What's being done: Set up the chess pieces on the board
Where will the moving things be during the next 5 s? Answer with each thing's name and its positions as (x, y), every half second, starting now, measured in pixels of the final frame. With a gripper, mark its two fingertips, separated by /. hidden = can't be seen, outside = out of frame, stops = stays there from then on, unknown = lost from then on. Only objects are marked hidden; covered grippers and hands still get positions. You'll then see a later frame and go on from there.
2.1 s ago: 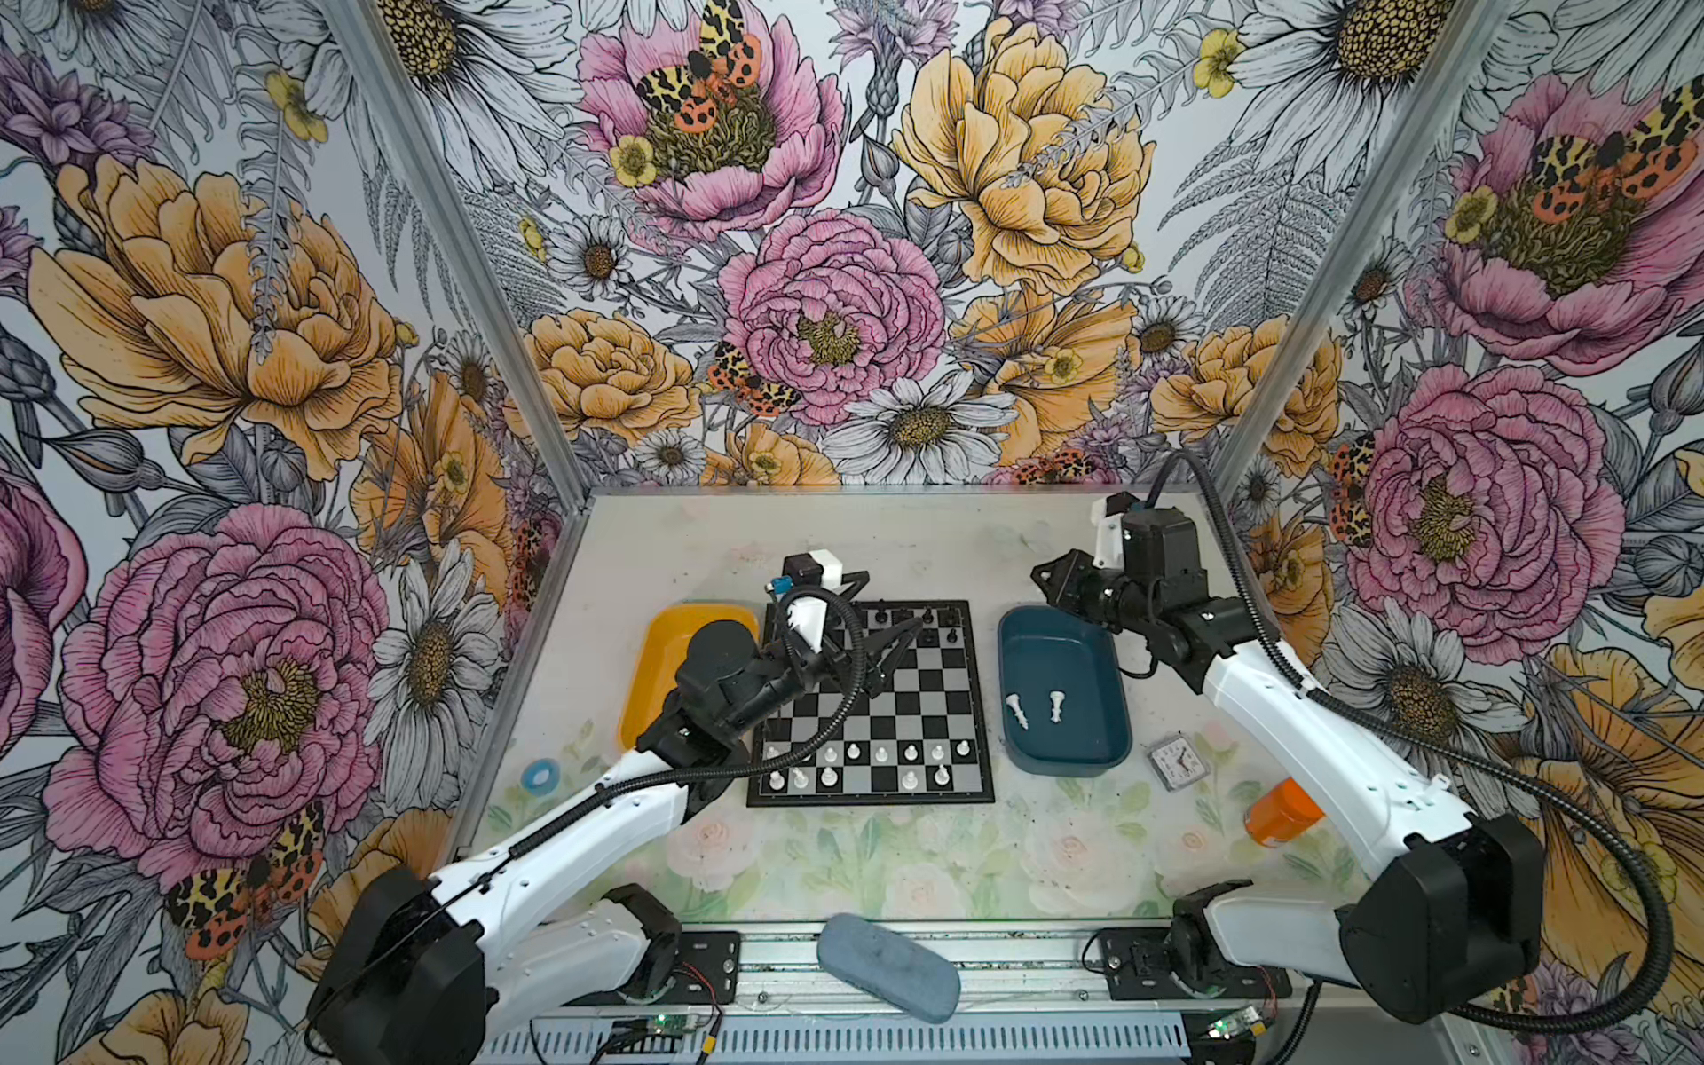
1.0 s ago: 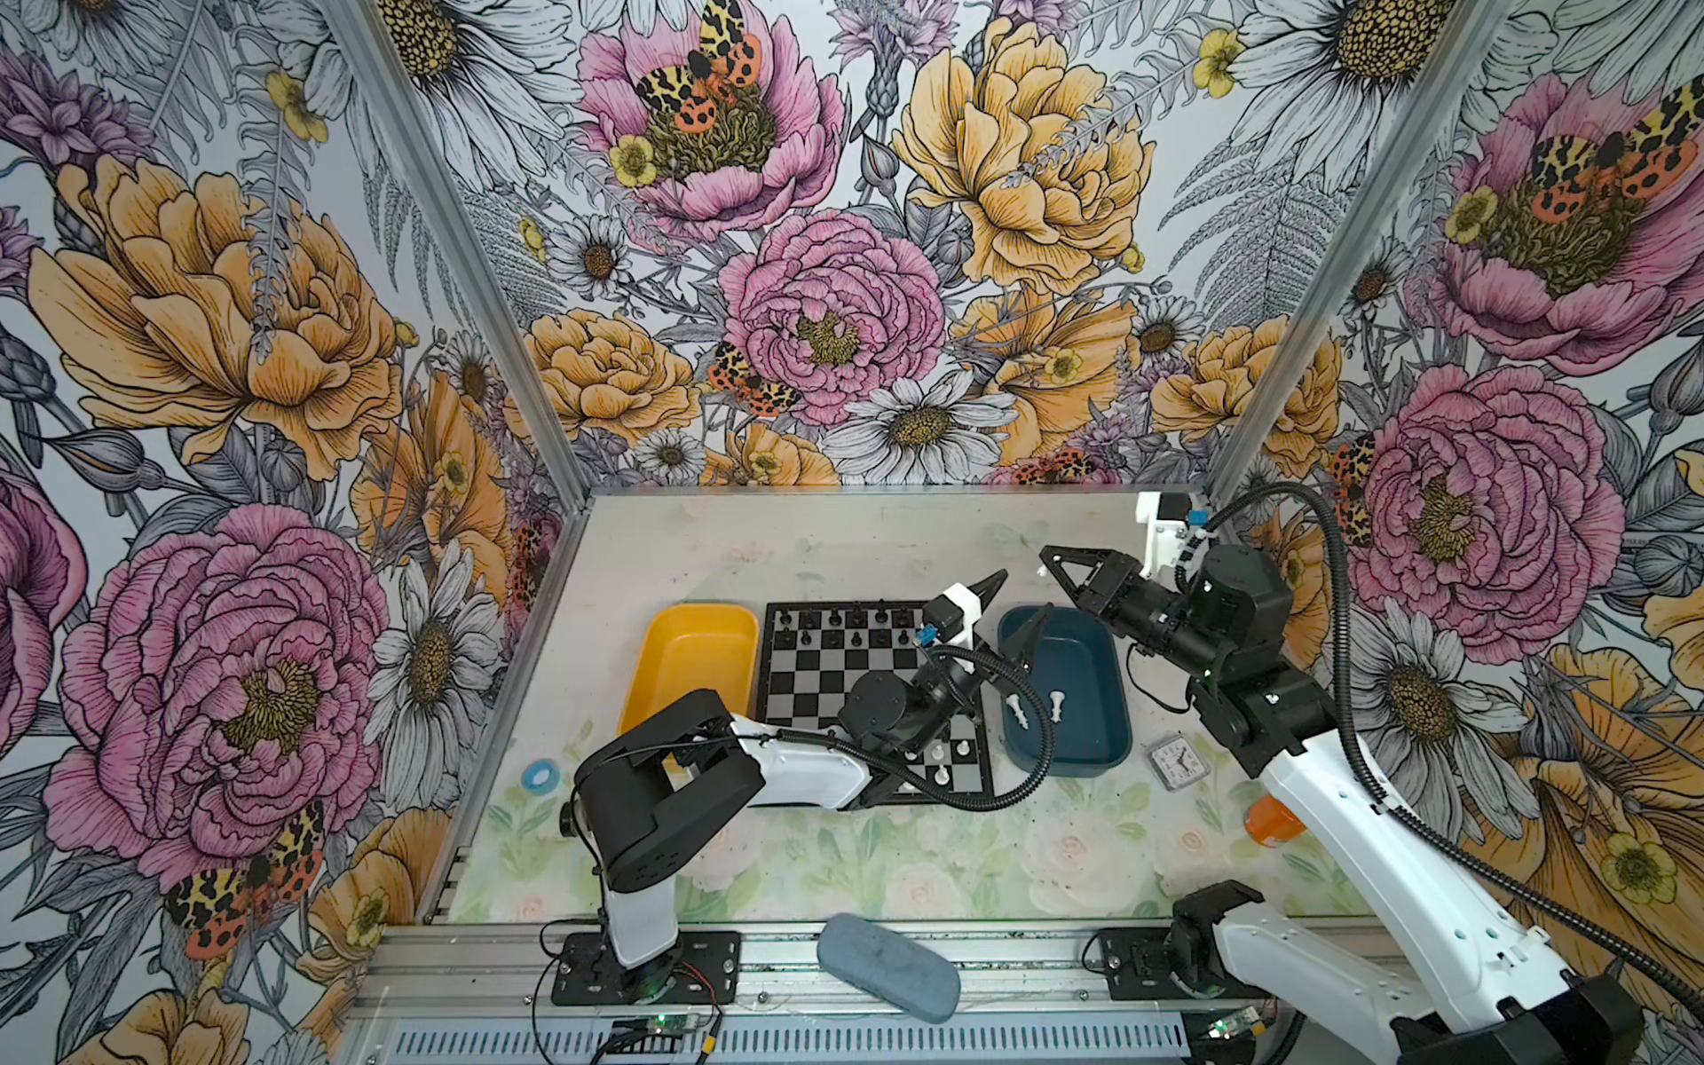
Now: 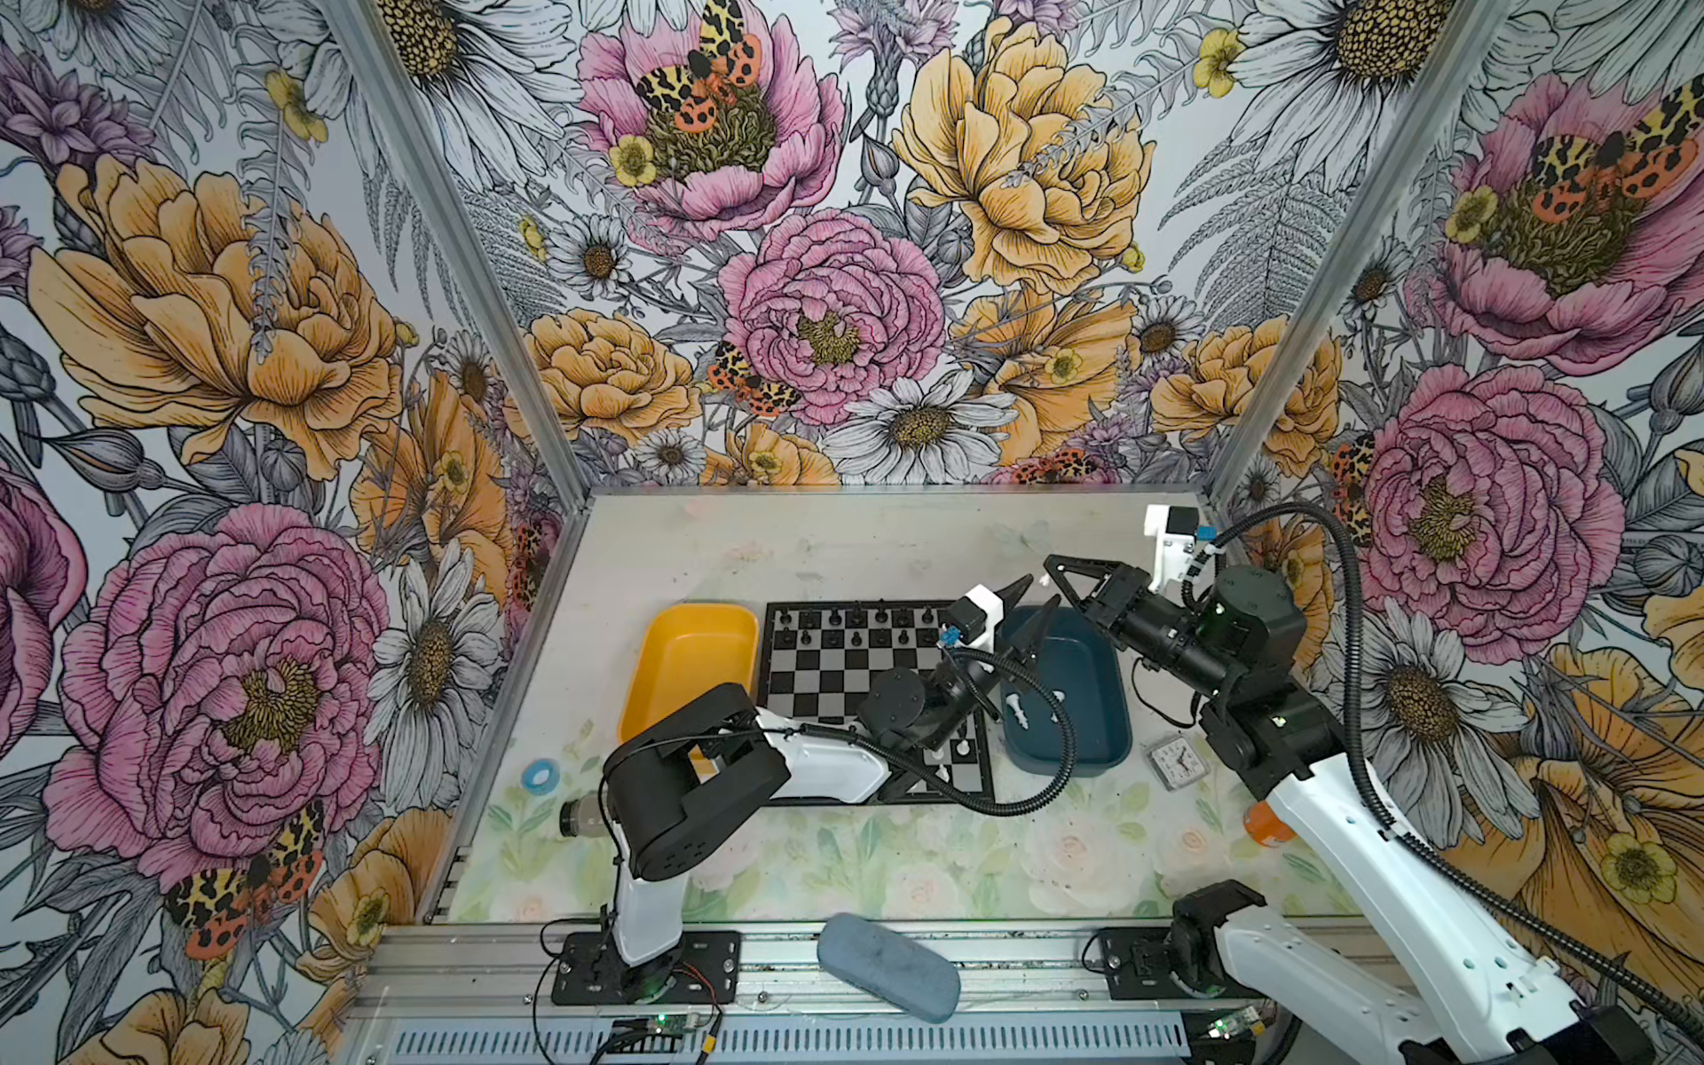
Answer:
small white chess piece: (1044, 578) (1045, 581) (1046, 583) (1046, 584) (1046, 586) (1007, 564) (942, 528) hidden hidden hidden hidden
robot's left gripper: (1035, 579)/(1060, 598) (1042, 583)/(1060, 597) (1043, 584)/(1056, 594) (1045, 585)/(1052, 591) (1045, 585)/(1051, 590) (994, 554)/(1002, 559) (917, 503)/(925, 506) (894, 589)/(902, 592) (914, 698)/(921, 702) (951, 740)/(958, 744) (958, 761)/(964, 765)
robot's right gripper: (1048, 561)/(1052, 565) (1047, 565)/(1050, 569) (1047, 567)/(1050, 571) (1046, 569)/(1049, 573) (1043, 567)/(1052, 581) (1051, 572)/(1066, 589) (1042, 574)/(1065, 592) (1035, 579)/(1061, 596) (1039, 593)/(1065, 609) (1047, 610)/(1074, 626) (1070, 616)/(1096, 634)

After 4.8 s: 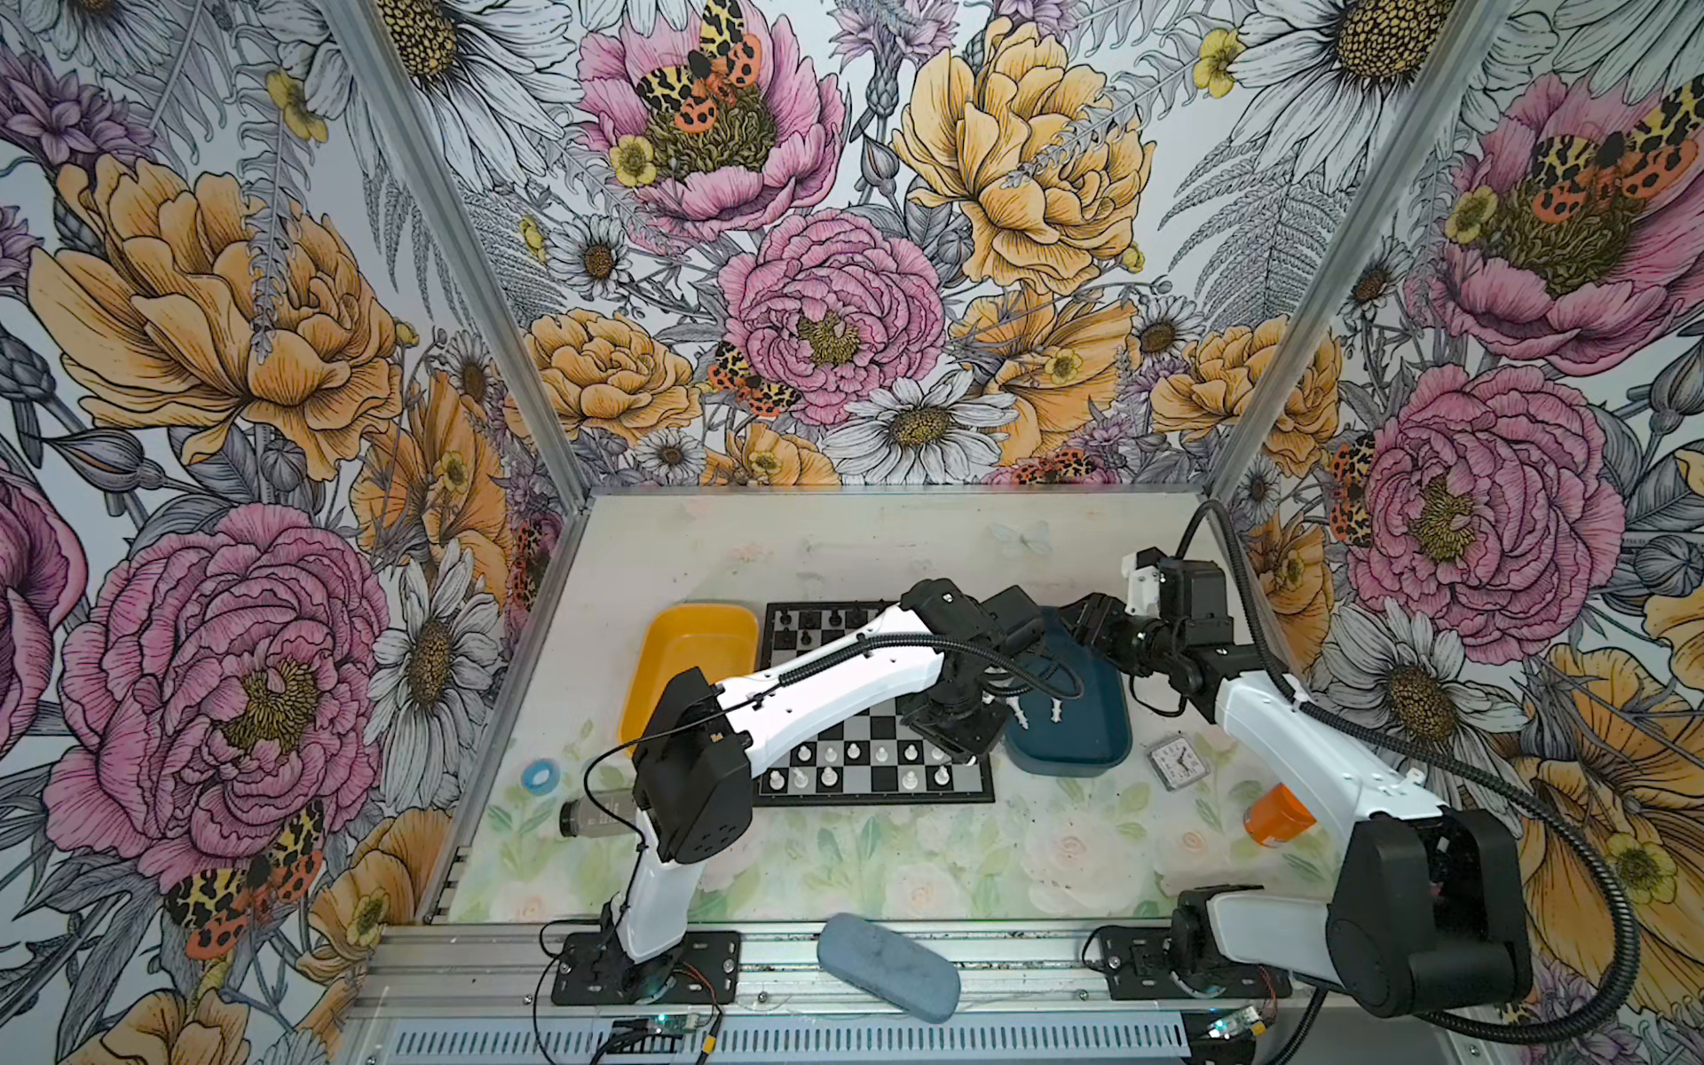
robot's right gripper: (1057, 614)/(1084, 631) (1090, 609)/(1116, 628) stops

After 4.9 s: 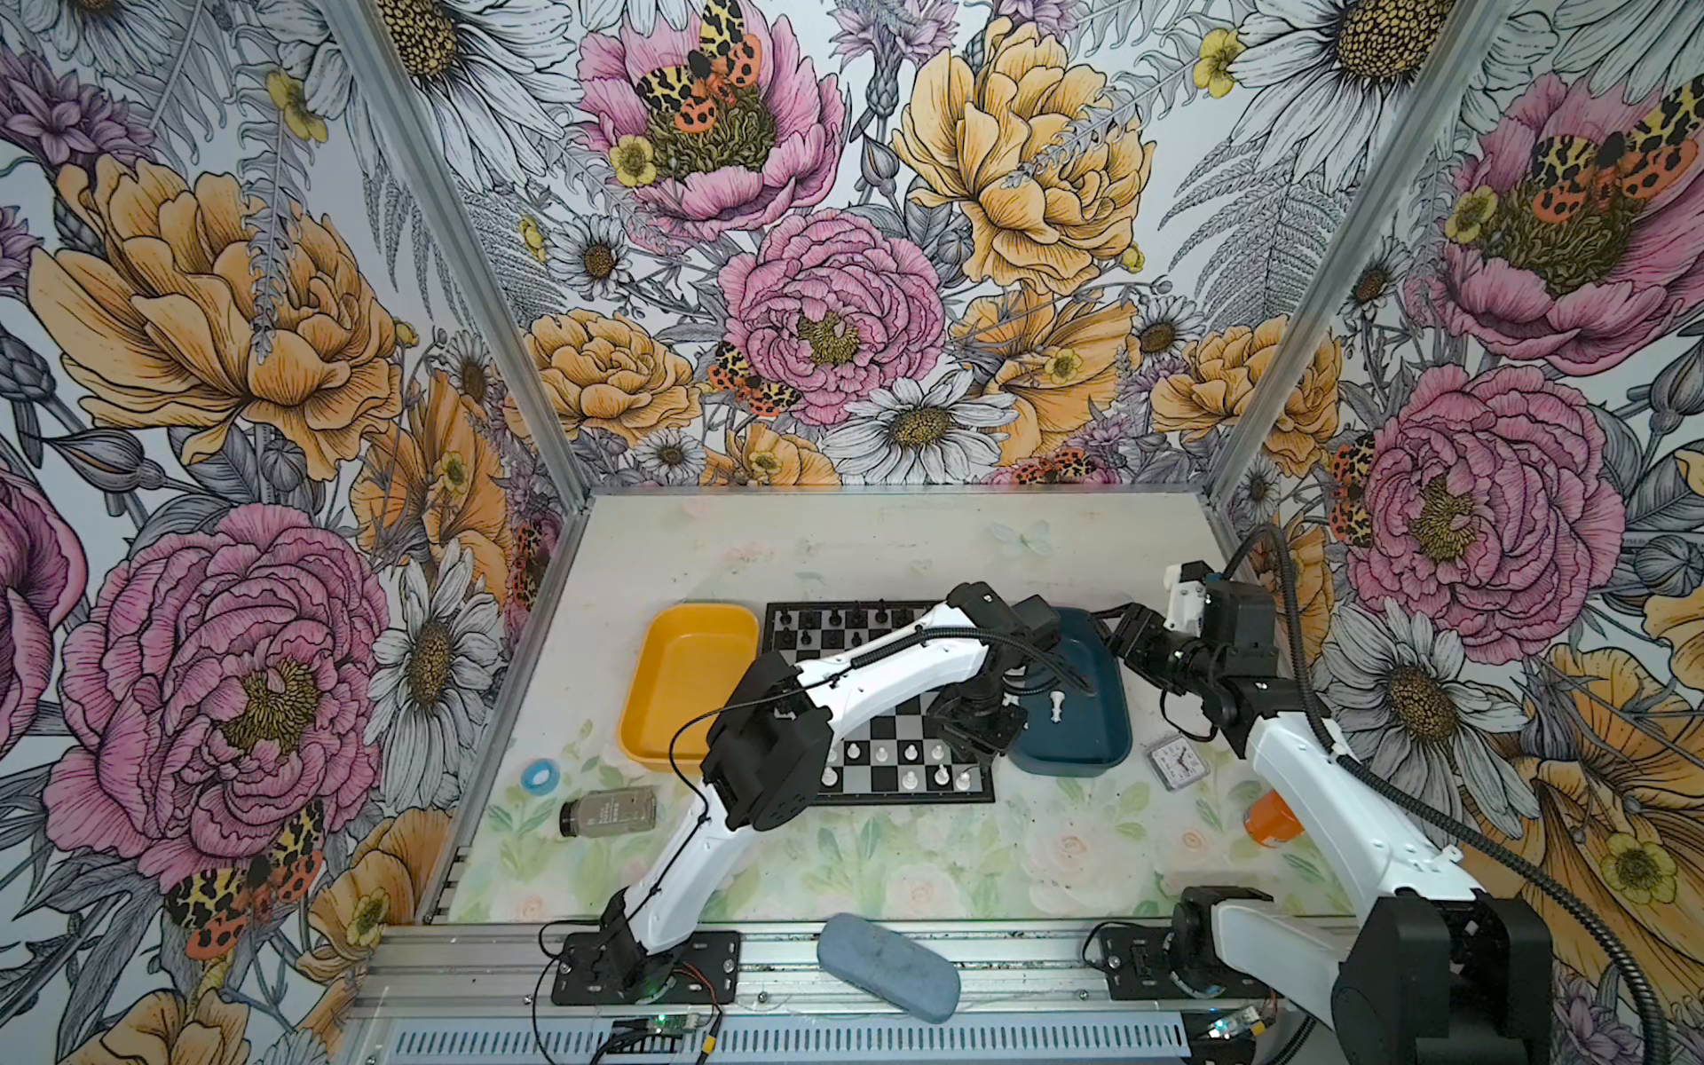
tall white chess piece: (1057, 706) (1057, 706) (1057, 706) (1057, 706) (1057, 706) (1057, 706) (1057, 706) (1057, 706) (1055, 701) (1054, 694) (1063, 665)
robot's left gripper: (968, 757)/(988, 768) (973, 646)/(992, 654) (930, 529)/(945, 532) (878, 466)/(896, 467) (891, 476)/(907, 477) (894, 474)/(910, 475) (894, 474)/(911, 476) (894, 474)/(911, 476) (895, 475)/(912, 477) (900, 481)/(917, 482) (955, 541)/(981, 552)
robot's right gripper: (1091, 618)/(1116, 638) (1065, 622)/(1091, 637) (1053, 642)/(1082, 652) (1044, 672)/(1074, 678) (1046, 690)/(1075, 694) (1045, 691)/(1071, 694) (1046, 695)/(1069, 698) (1051, 696)/(1062, 697) (1050, 692)/(1061, 693) (1050, 686)/(1061, 687) (1065, 649)/(1075, 653)

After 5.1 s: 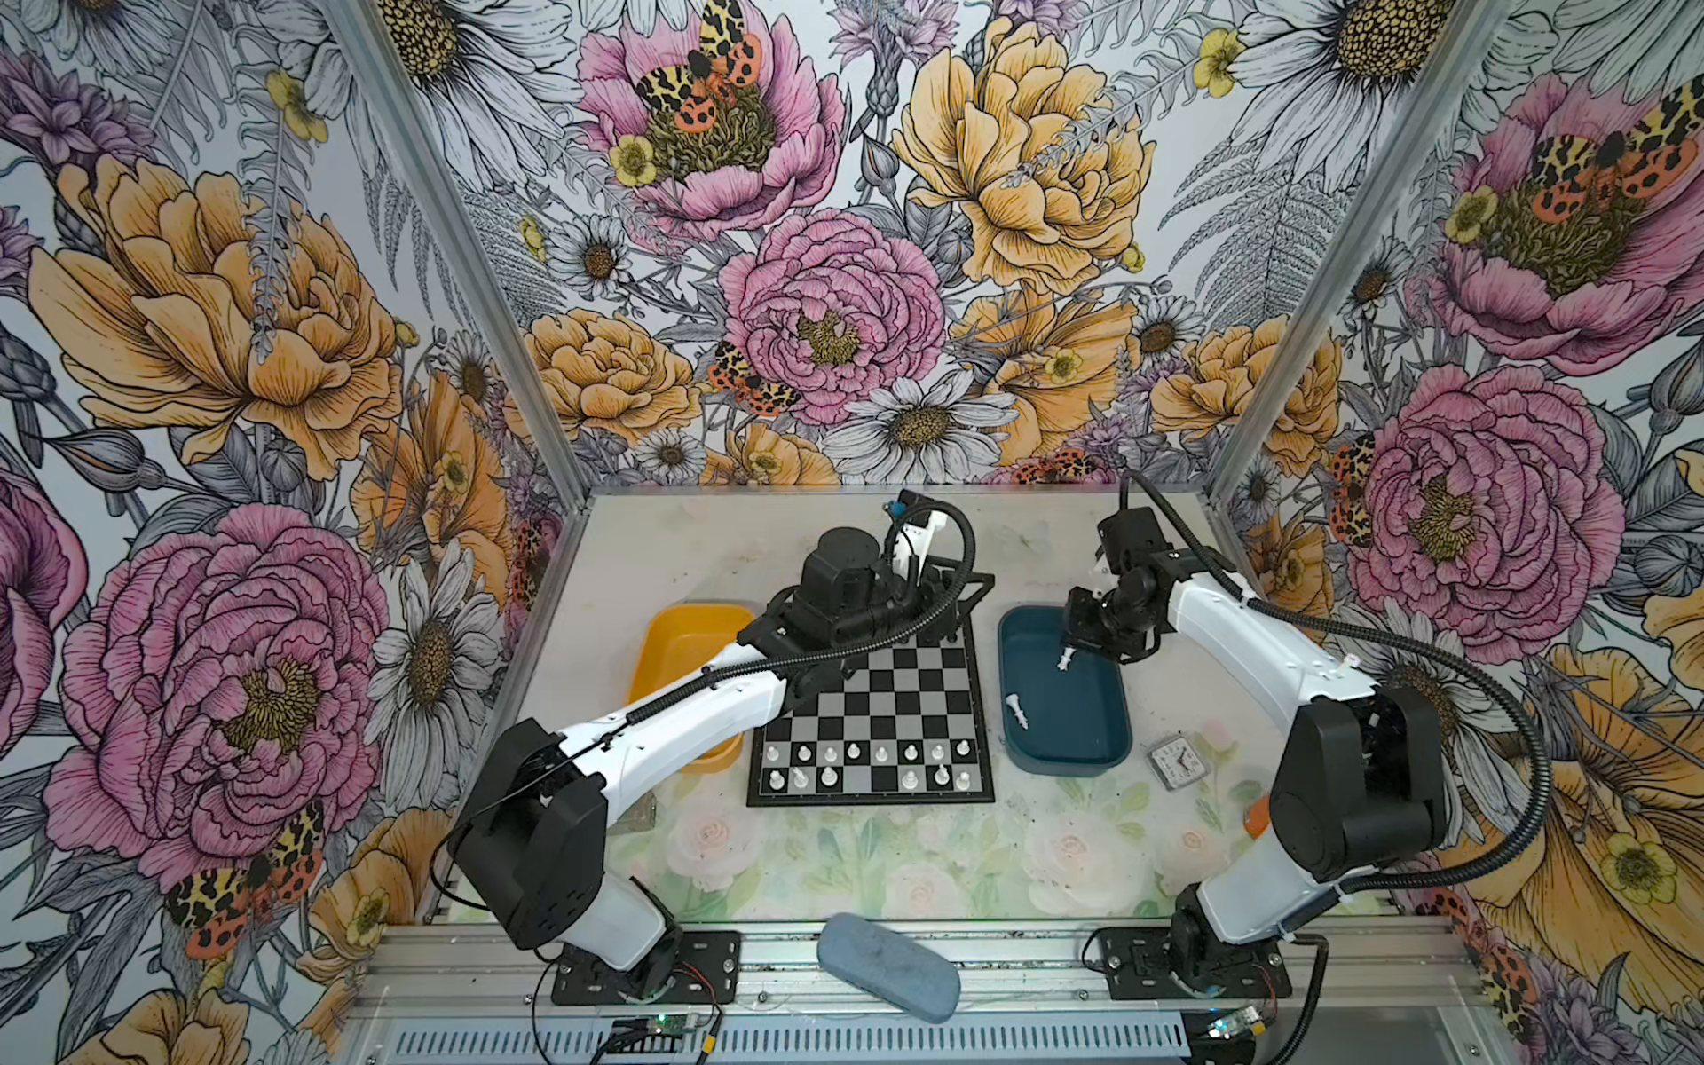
tall white chess piece: (1065, 658) (1065, 627) (1069, 612) (1070, 608) (1062, 609) (1061, 610) stops
robot's left gripper: (968, 568)/(993, 581) (994, 624)/(1018, 646) (1019, 636)/(1043, 657) (1034, 627)/(1059, 648) (1052, 620)/(1077, 642) (1055, 623)/(1079, 645) (1056, 623)/(1079, 644) (1052, 620)/(1076, 640) stops
robot's right gripper: (1065, 642)/(1076, 646) (1067, 604)/(1077, 610) (1075, 589)/(1084, 595) (1076, 588)/(1084, 595) (1068, 590)/(1076, 596) (1067, 589)/(1074, 596) (1068, 591)/(1076, 597) (1070, 593)/(1078, 599) (1069, 599)/(1076, 606) stops

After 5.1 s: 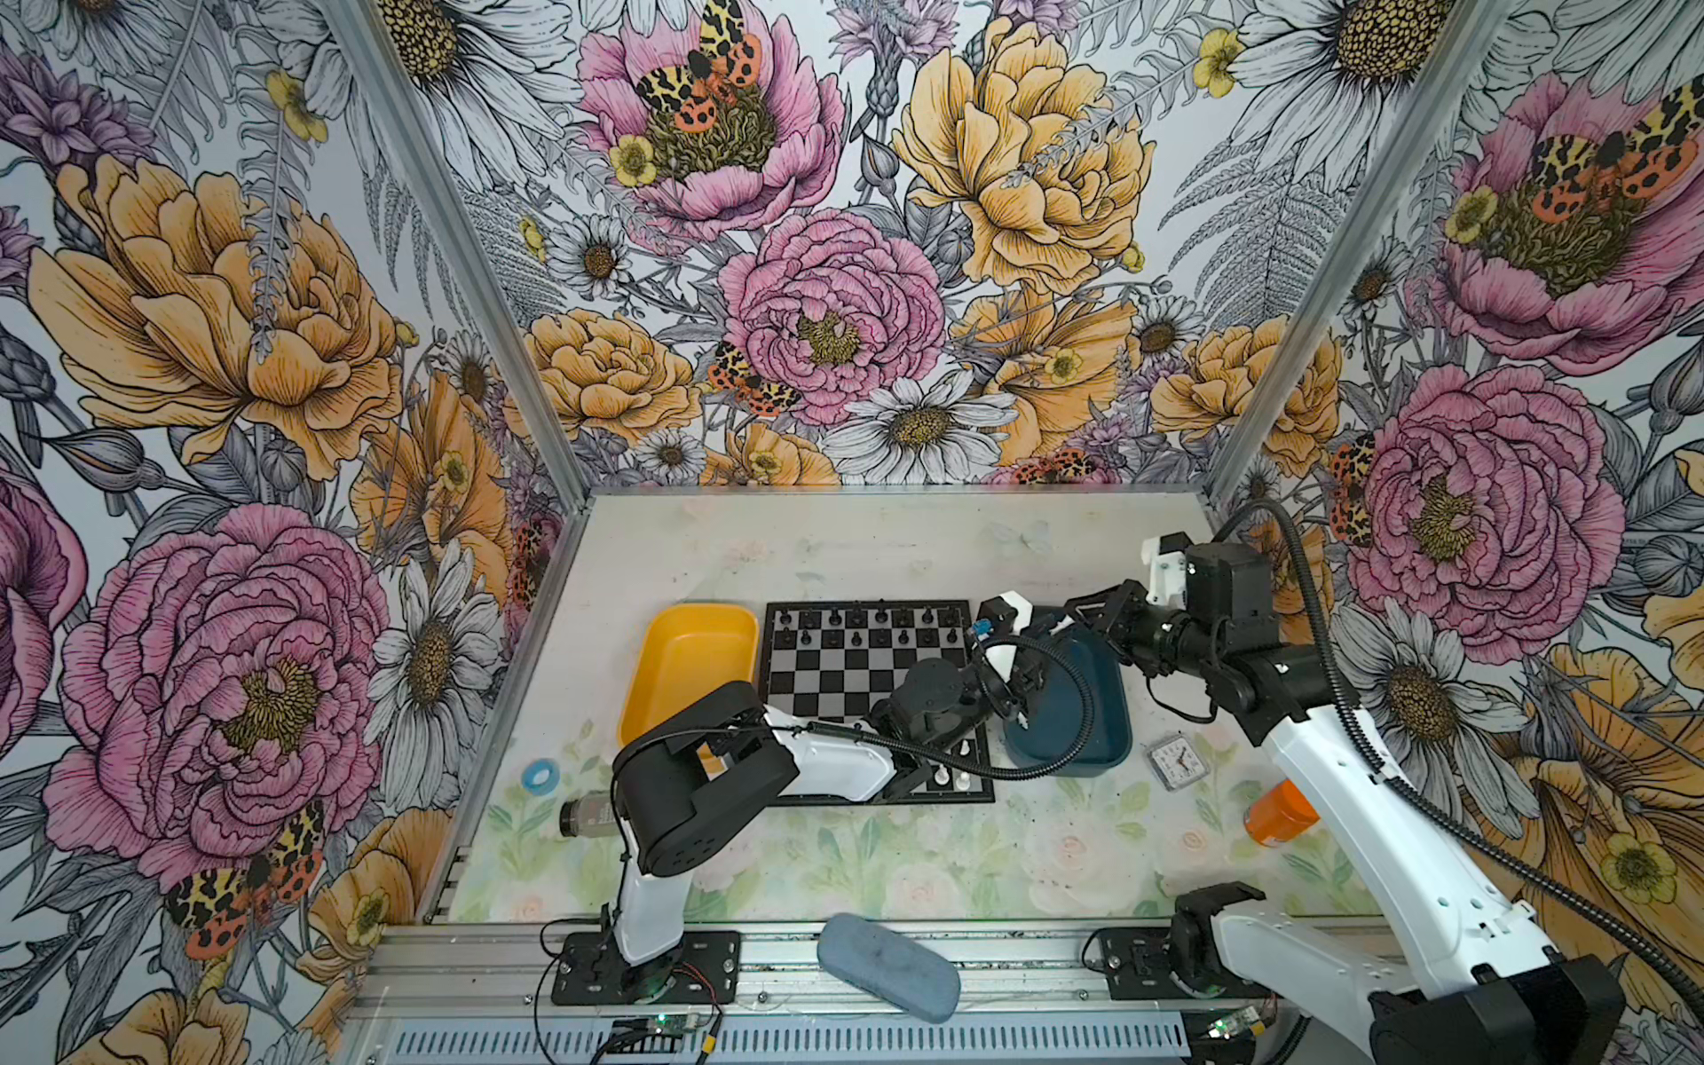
tall white chess piece: (1062, 623) (1062, 623) (1052, 618) hidden hidden hidden hidden hidden (847, 783) stops
robot's left gripper: (1054, 618)/(1070, 631) (1061, 620)/(1067, 625) (1054, 618)/(1060, 623) (1003, 581)/(1011, 586) (914, 608)/(922, 613) (869, 676)/(877, 680) (869, 744)/(876, 748) (850, 782)/(857, 786) stops
robot's right gripper: (1067, 607)/(1074, 614) (1067, 606)/(1074, 613) (1062, 599)/(1084, 621) (1070, 596)/(1094, 617) (1051, 599)/(1076, 617) (1043, 607)/(1067, 624) (1038, 620)/(1063, 636) (1031, 632)/(1055, 647) stops

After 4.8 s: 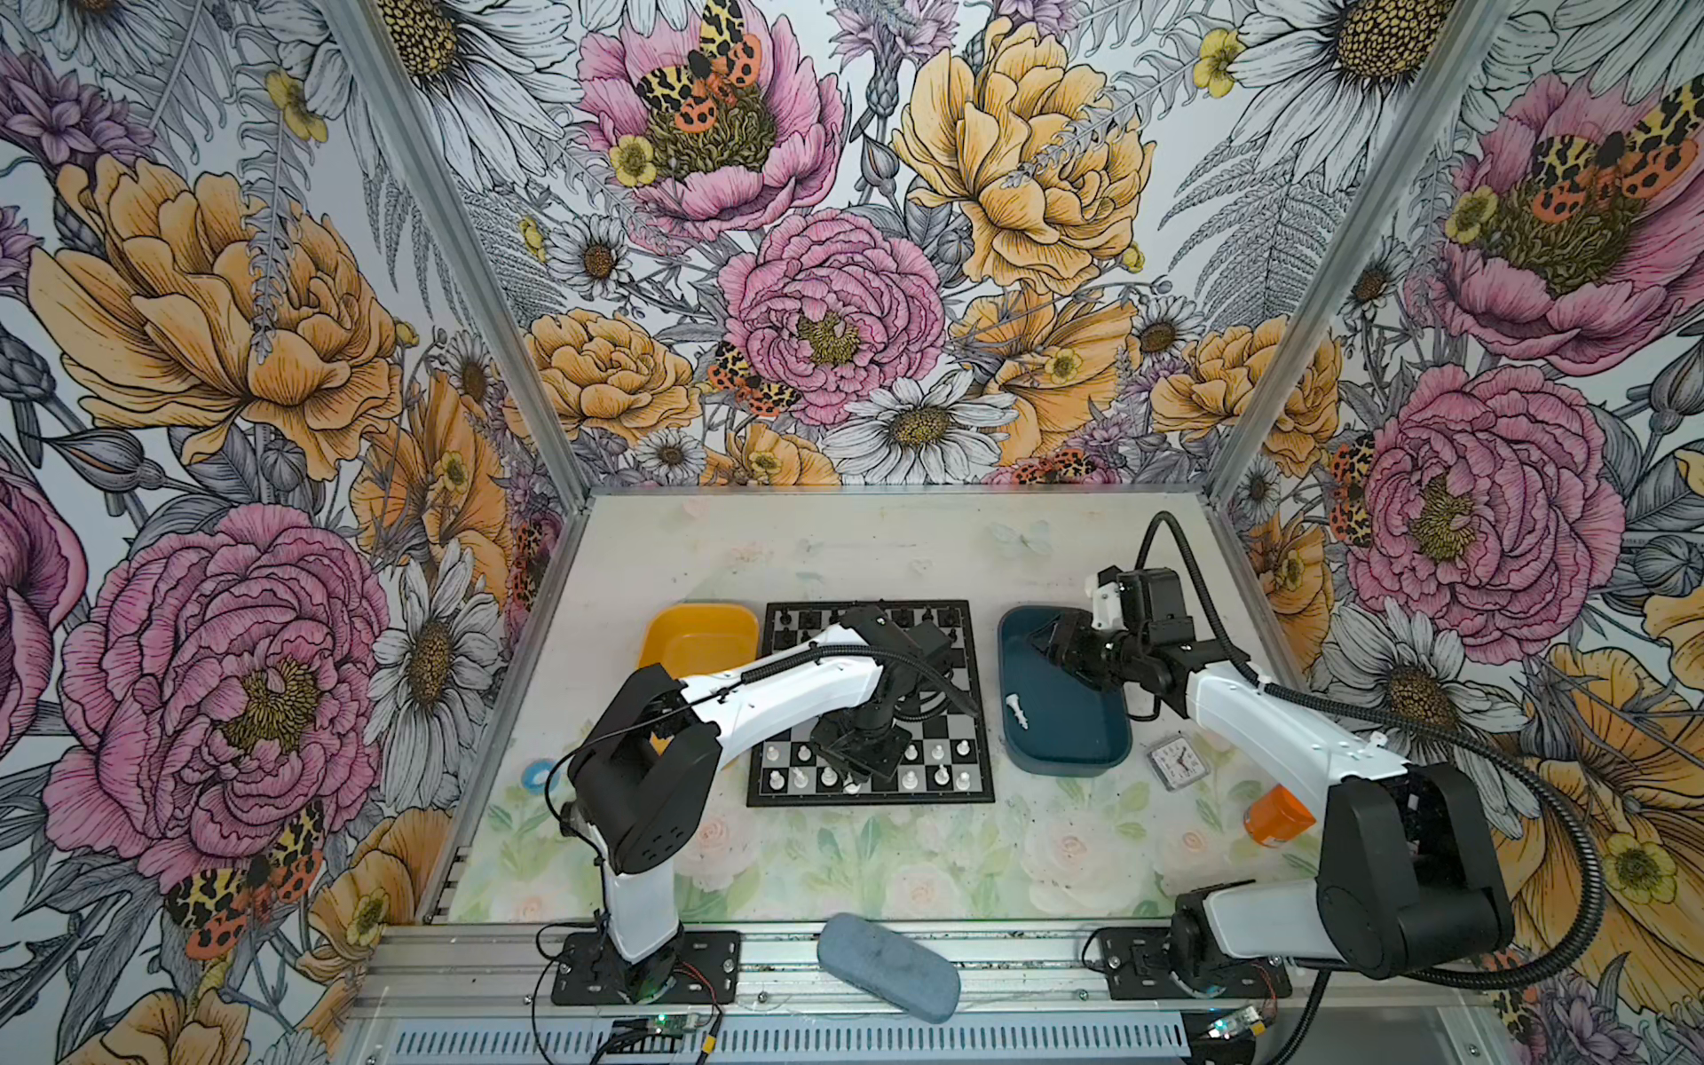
robot's left gripper: (849, 776)/(856, 780) (849, 778)/(856, 782) (850, 777)/(857, 781) (854, 769)/(861, 773) (854, 771)/(861, 774) (851, 769)/(863, 776) (847, 767)/(868, 779) (851, 763)/(871, 775) (859, 734)/(880, 746) (863, 626)/(885, 638) (855, 545)/(881, 553)
robot's right gripper: (1027, 641)/(1050, 656) (1026, 643)/(1050, 659) (1026, 644)/(1050, 659) (1026, 647)/(1050, 662) (1026, 648)/(1050, 663) (1026, 648)/(1050, 663) (1026, 648)/(1050, 663) (1027, 649)/(1050, 665) (1026, 655)/(1049, 670) (1026, 657)/(1053, 667) (1020, 687)/(1048, 692)

